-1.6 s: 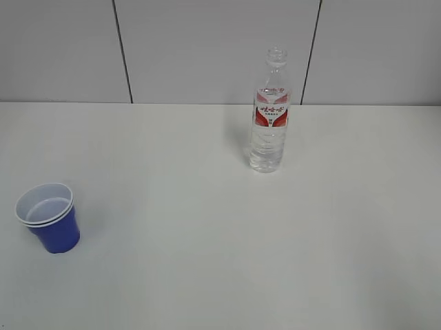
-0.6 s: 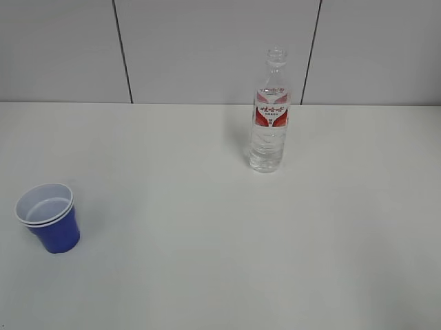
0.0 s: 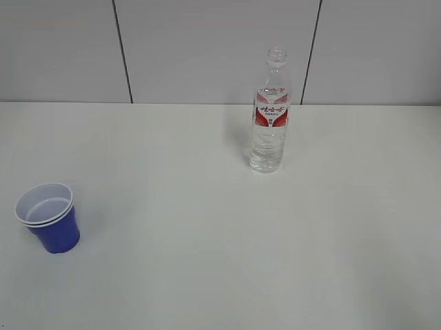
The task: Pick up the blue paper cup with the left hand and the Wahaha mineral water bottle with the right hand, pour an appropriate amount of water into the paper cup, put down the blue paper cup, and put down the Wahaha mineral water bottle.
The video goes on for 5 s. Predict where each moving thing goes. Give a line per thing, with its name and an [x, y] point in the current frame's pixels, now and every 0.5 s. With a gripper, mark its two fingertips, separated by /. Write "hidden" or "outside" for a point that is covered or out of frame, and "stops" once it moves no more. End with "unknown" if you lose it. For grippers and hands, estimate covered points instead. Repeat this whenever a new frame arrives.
robot's left gripper: outside outside outside outside outside/[23, 172] outside/[23, 228] outside/[14, 249] outside/[33, 252] [17, 238]/[56, 245] [17, 260]/[56, 267] [24, 241]/[63, 246]

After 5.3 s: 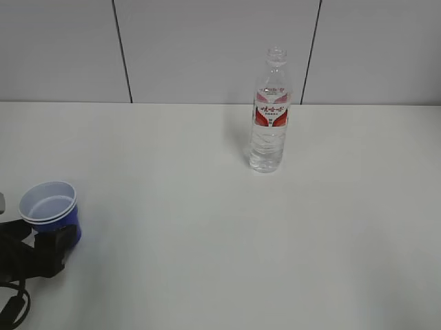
blue paper cup: [52, 214] [58, 209] [62, 205] [62, 205] [63, 203] [77, 206] [102, 183] [104, 178] stops
robot's left gripper: [34, 225]/[72, 230] [43, 205]/[81, 208] [47, 218]/[80, 222] [47, 211]/[87, 215] [58, 202]/[94, 205] [70, 203]/[99, 207] [104, 178]/[132, 188] [105, 172]/[133, 182] stops
robot's right gripper: outside outside outside outside outside outside outside outside outside [351, 135]/[394, 123] [274, 142]/[311, 135]

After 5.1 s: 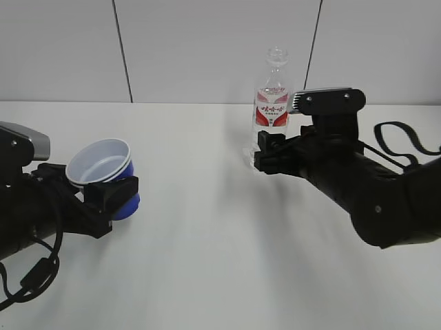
blue paper cup: [104, 179] [104, 179] [104, 179] [105, 179] [106, 180] [106, 180] [107, 181] [108, 182] [110, 186] [117, 197] [123, 207]
clear Wahaha water bottle: [270, 113] [270, 113] [270, 113] [268, 112] [268, 111] [268, 111] [268, 111] [267, 111] [261, 110] [245, 106] [228, 102]
robot's left gripper: [106, 174]/[134, 185] [106, 174]/[134, 185] [106, 175]/[134, 184] [106, 175]/[134, 184] [107, 175]/[135, 185] [108, 175]/[136, 185] [109, 176]/[137, 186] [110, 176]/[138, 187] [111, 178]/[138, 190] [113, 188]/[140, 201] [125, 200]/[149, 220]
robot's right gripper: [265, 139]/[301, 133] [253, 133]/[291, 128] [251, 134]/[290, 129] [250, 127]/[289, 124] [250, 127]/[288, 124] [257, 126]/[295, 122] [251, 126]/[288, 121] [249, 124]/[284, 121] [250, 120]/[278, 116] [248, 125]/[275, 121] [219, 125]/[246, 110]

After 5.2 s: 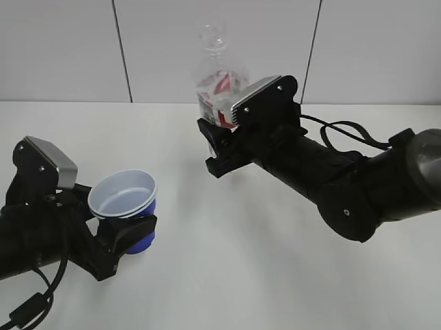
blue paper cup: [125, 210] [128, 215] [131, 219] [132, 221] [132, 222] [133, 221] [134, 221] [137, 225] [140, 229] stops
clear Wahaha water bottle: [223, 100] [200, 128] [197, 139] [200, 137] [202, 134] [202, 133] [203, 134] stops
robot's left gripper: [127, 202]/[150, 222] [132, 207]/[154, 230] [133, 209]/[155, 233] [134, 211]/[156, 235] [135, 211]/[156, 235] [135, 211]/[156, 236] [136, 205]/[158, 229] [138, 217]/[159, 241] [141, 219]/[161, 244] stops
robot's right gripper: [206, 121]/[232, 101] [193, 149]/[210, 118] [202, 148]/[210, 115] [210, 144]/[213, 111] [214, 135]/[216, 103] [214, 131]/[215, 100] stops

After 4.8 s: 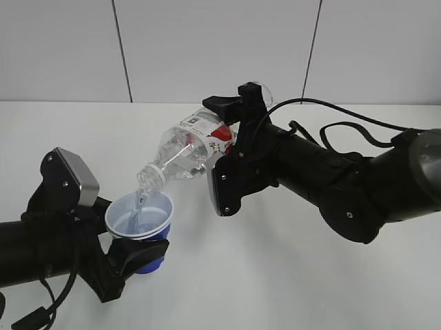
blue paper cup: [141, 231] [141, 232] [141, 232] [140, 230] [138, 225] [129, 193] [124, 162] [126, 156] [129, 160] [131, 163] [131, 165]
clear Wahaha water bottle: [205, 135] [205, 135] [205, 134] [204, 132] [203, 127] [215, 104] [218, 98] [219, 96] stops
robot's left gripper: [142, 220]/[161, 246] [142, 220]/[161, 246] [142, 220]/[161, 246] [142, 220]/[161, 247] [139, 216]/[160, 240] [130, 186]/[155, 202] [120, 155]/[147, 166] [123, 146]/[149, 154] [129, 157]/[154, 165] [132, 160]/[156, 168] [131, 162]/[156, 171]
robot's right gripper: [216, 129]/[212, 99] [216, 129]/[212, 99] [216, 128]/[212, 98] [215, 129]/[213, 98] [208, 132]/[220, 100] [203, 120]/[227, 96] [202, 118]/[228, 98] stops

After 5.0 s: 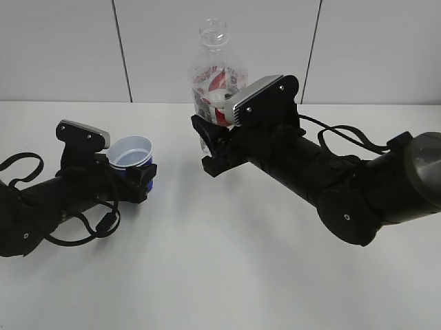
clear Wahaha water bottle: [220, 93] [220, 93] [220, 93] [220, 93] [233, 103] [249, 115] [265, 127] stops
robot's left gripper: [131, 162]/[156, 171] [131, 162]/[156, 170] [131, 161]/[158, 170] [127, 167]/[157, 177] [104, 189]/[137, 199] [107, 175]/[142, 190] [82, 144]/[120, 159] [82, 145]/[120, 161] [82, 145]/[120, 161] [80, 169]/[117, 185] [30, 190]/[71, 206]
robot's right gripper: [201, 117]/[228, 98] [201, 116]/[228, 98] [201, 116]/[228, 98] [201, 116]/[228, 98] [211, 116]/[239, 100] [240, 128]/[267, 120] [247, 139]/[275, 130] [248, 141]/[282, 132] [250, 173]/[283, 163] [271, 187]/[307, 176] [303, 211]/[343, 196]

